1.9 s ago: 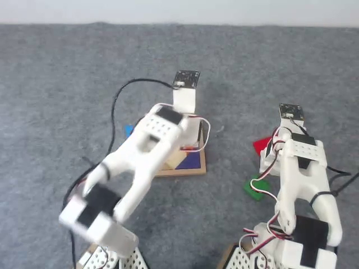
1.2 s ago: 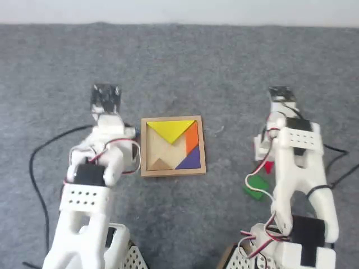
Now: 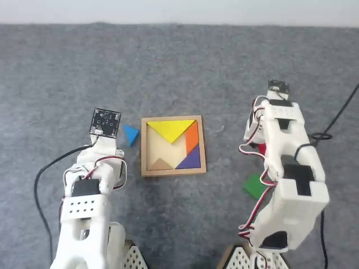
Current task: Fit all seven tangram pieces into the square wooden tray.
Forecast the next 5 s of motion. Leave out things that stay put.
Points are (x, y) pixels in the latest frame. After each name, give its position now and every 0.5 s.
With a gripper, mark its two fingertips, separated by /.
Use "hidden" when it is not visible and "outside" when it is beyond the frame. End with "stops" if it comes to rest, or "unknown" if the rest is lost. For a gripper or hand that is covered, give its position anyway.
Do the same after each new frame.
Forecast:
large red triangle: (269, 149) (269, 148) (269, 148) (270, 146) (252, 131) (205, 135) (186, 147) (185, 155) (184, 154) (182, 152) (180, 153)
left gripper: (103, 160)/(110, 161) (103, 160)/(110, 161) (103, 160)/(110, 161) (103, 160)/(110, 161) (103, 160)/(110, 161) (96, 162)/(103, 163) (91, 165)/(97, 166) (90, 165)/(96, 165) (89, 165)/(96, 166) (88, 165)/(95, 166) (85, 166)/(92, 167)
right gripper: (277, 148)/(253, 145) (276, 146)/(253, 143) (276, 145)/(253, 141) (275, 143)/(254, 138) (257, 127)/(238, 126) (208, 127)/(191, 134) (186, 140)/(172, 154) (181, 151)/(168, 168) (184, 152)/(174, 167) (186, 153)/(179, 167) (186, 154)/(181, 168)

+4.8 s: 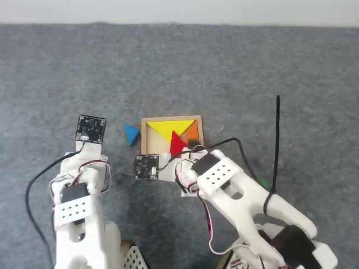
large red triangle: (181, 151) (179, 156) (177, 161) (177, 166) (178, 167) (178, 163) (177, 165) (175, 169) hidden hidden (171, 125)
left gripper: (88, 165)/(95, 166) (81, 168)/(87, 168) (73, 171)/(80, 171) (68, 173)/(75, 172) stops
right gripper: (187, 154)/(182, 167) (184, 156)/(180, 169) (181, 158)/(178, 172) (181, 162)/(178, 176) (184, 166)/(180, 180) (183, 161)/(180, 178) (182, 157)/(179, 177) (180, 163)/(178, 178) (182, 158)/(176, 170) (184, 147)/(174, 156) (180, 127)/(167, 131)

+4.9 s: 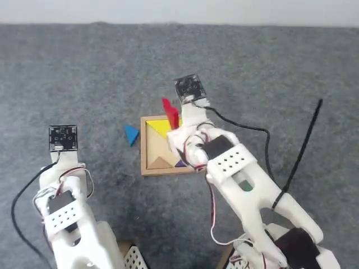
large red triangle: (174, 120) (156, 141) (155, 143) stops
left gripper: (70, 174)/(77, 173) (70, 174)/(77, 173) (70, 174)/(77, 173) (70, 174)/(77, 173) (71, 174)/(77, 173) (73, 172)/(79, 171) (96, 147)/(106, 148) (110, 142)/(125, 142) (115, 137)/(133, 136) (114, 127)/(128, 125) (114, 124)/(123, 124)
right gripper: (183, 123)/(171, 128) (166, 143)/(149, 143) (165, 145)/(147, 146) (193, 134)/(177, 135) (222, 123)/(206, 124) (271, 142)/(254, 140) (270, 152)/(251, 144) (269, 154)/(249, 145) stops

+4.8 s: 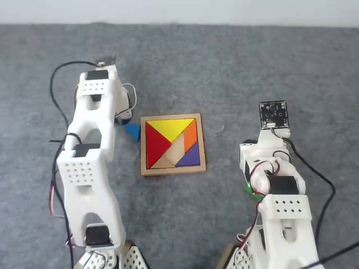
small blue triangle: (133, 131) (131, 134) (130, 137) (129, 138) (130, 139) (131, 140) (132, 141) stops
left gripper: (116, 123)/(125, 123) (111, 125)/(120, 125) (105, 127)/(116, 127) (108, 130)/(119, 134) (117, 134)/(128, 142) (121, 136)/(132, 147) (119, 135)/(127, 146) (120, 135)/(127, 143) (119, 130)/(128, 139) (125, 127)/(129, 138) (129, 136)/(132, 150)

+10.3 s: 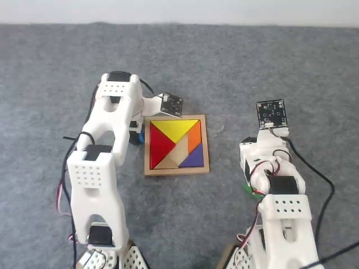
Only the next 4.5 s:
left gripper: (134, 130)/(135, 143) (131, 129)/(132, 143) (131, 129)/(133, 143) (132, 129)/(134, 142) (133, 129)/(135, 141) (132, 127)/(133, 137) (131, 125)/(132, 133) (132, 128)/(133, 137) (134, 133)/(135, 143) (131, 125)/(134, 134)

